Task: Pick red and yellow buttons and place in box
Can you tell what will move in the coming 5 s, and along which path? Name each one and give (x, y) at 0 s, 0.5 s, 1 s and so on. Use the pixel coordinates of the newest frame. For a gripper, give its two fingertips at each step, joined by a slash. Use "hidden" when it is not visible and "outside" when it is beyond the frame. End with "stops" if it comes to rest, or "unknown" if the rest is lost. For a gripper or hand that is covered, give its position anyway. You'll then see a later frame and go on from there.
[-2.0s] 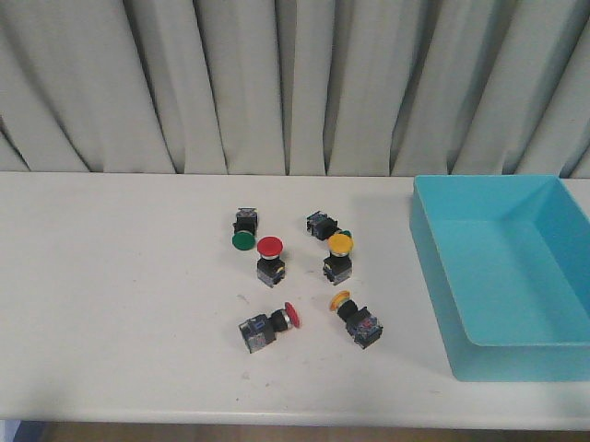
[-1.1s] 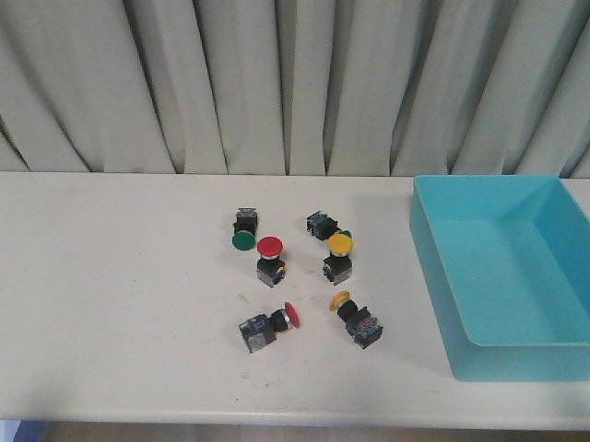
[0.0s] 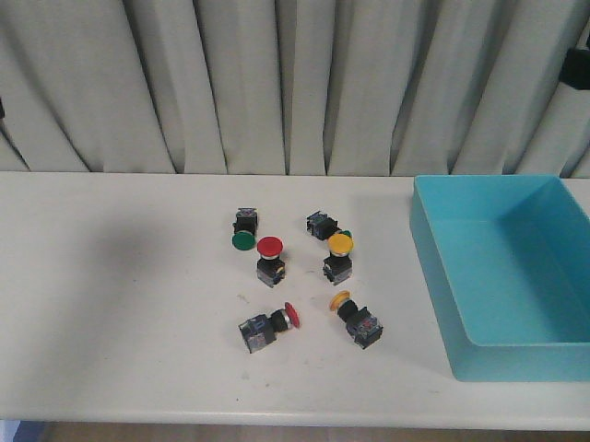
red mushroom push button: (270, 262) (270, 262) (270, 262) (270, 262) (270, 262) (270, 262) (270, 262) (278, 250) (297, 223) (316, 196) (339, 196)
robot's left gripper: outside (12, 90)/(26, 90) (139, 112)/(189, 119) (251, 193)/(288, 205) (267, 227)/(302, 237) (266, 244)/(299, 254) (260, 246)/(293, 254) (266, 250)/(286, 254) (284, 191)/(306, 193) (308, 171)/(331, 169) (331, 179)/(355, 174)
robot's right gripper: outside (526, 94)/(559, 89) (505, 119)/(563, 109) (468, 184)/(516, 176) (456, 197)/(503, 190) (456, 196)/(503, 189) (456, 196)/(503, 189) (456, 197)/(502, 190) (435, 204)/(477, 191) (348, 253)/(380, 218) (349, 246)/(383, 212)

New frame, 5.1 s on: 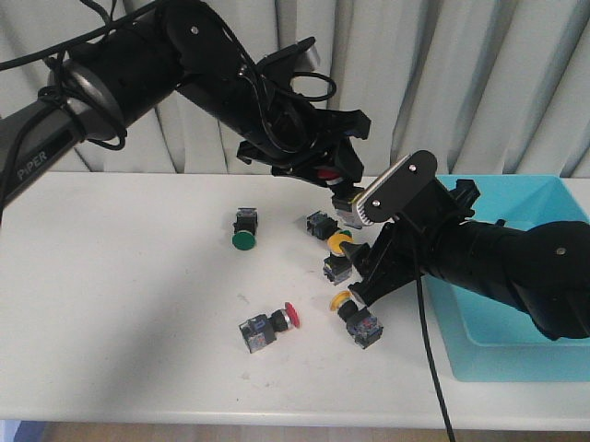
red mushroom push button: (344, 197) (363, 205) (365, 203) (366, 201) (367, 200) hidden hidden (490, 258) (465, 273) stops
robot's left gripper: (338, 180)/(361, 175) (360, 193)/(385, 189) (364, 191)/(389, 188) (361, 187)/(387, 186) (333, 149)/(361, 156) (231, 49)/(241, 55) (162, 29)/(162, 29) (169, 75)/(169, 75) (174, 83)/(174, 83) (209, 51)/(218, 56) (294, 100)/(336, 112)
robot's right gripper: (350, 245)/(385, 211) (357, 228)/(387, 203) (360, 222)/(377, 209) (359, 222)/(377, 209) (365, 215)/(383, 204) (433, 186)/(456, 178) (501, 195)/(523, 194) (474, 278)/(493, 279) (460, 274)/(485, 274) (480, 207)/(517, 203) (546, 108)/outside

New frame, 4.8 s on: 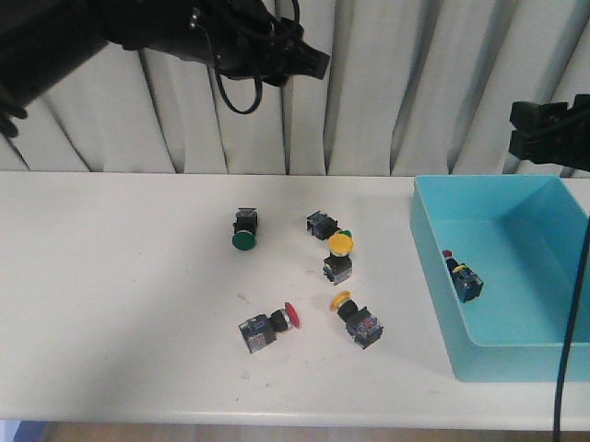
yellow mushroom push button: (338, 259) (338, 259) (338, 259) (338, 259) (338, 259) (342, 228) (347, 190) (363, 158) (393, 166) (415, 173) (424, 174)
robot's left gripper: (268, 54)/(303, 65) (312, 168)/(350, 179) (335, 203)/(370, 218) (338, 227)/(372, 241) (336, 243)/(368, 257) (343, 247)/(361, 255) (354, 171)/(376, 178) (356, 128)/(383, 132) (389, 139)/(417, 137) (411, 150)/(441, 144) (421, 148)/(450, 147)
robot's right gripper: (521, 112)/(568, 105) (562, 121)/outside (550, 121)/outside (543, 121)/outside (543, 121)/outside (542, 123)/outside (479, 160)/(525, 148) (387, 208)/(423, 178) (388, 205)/(425, 177) (401, 198)/(429, 178) (402, 196)/(427, 179)

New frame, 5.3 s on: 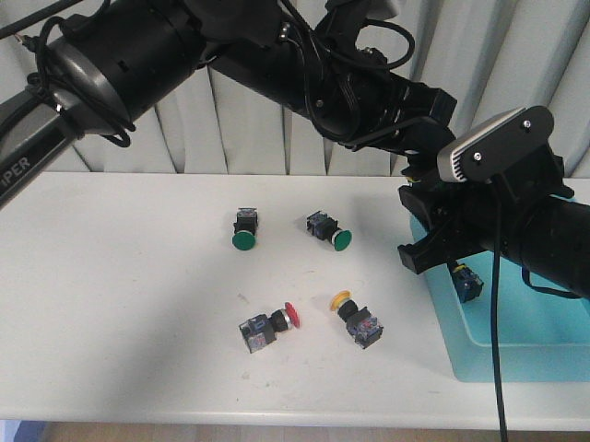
yellow mushroom push button: (428, 174) (472, 149) (563, 134) (536, 193) (509, 251) (498, 262) stops
robot's left gripper: (423, 146)/(452, 147) (394, 121)/(430, 128) (247, 25)/(247, 25) (240, 26)/(240, 26) (237, 34)/(237, 34) (236, 37)/(236, 37) (235, 38)/(235, 38) (235, 38)/(235, 38) (233, 43)/(233, 43) (230, 50)/(230, 50) (137, 82)/(137, 82)
robot's right gripper: (405, 195)/(430, 179) (450, 187)/(479, 175) (545, 172)/(578, 167) (506, 258)/(531, 257) (495, 278)/(518, 278) (492, 265)/(526, 265) (560, 81)/outside outside stops

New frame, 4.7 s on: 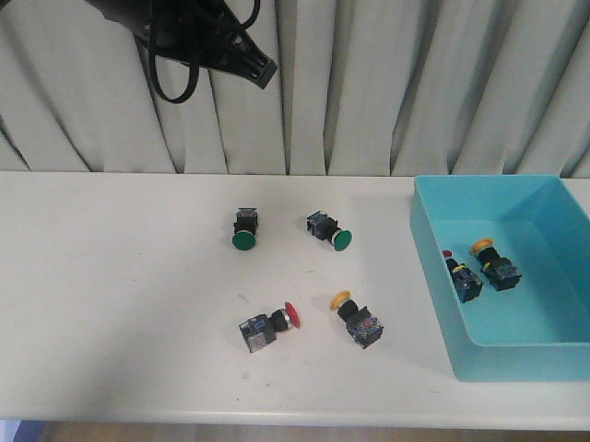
robot's left gripper: (212, 48)/(212, 48) (25, 169)/(25, 169) outside outside stops

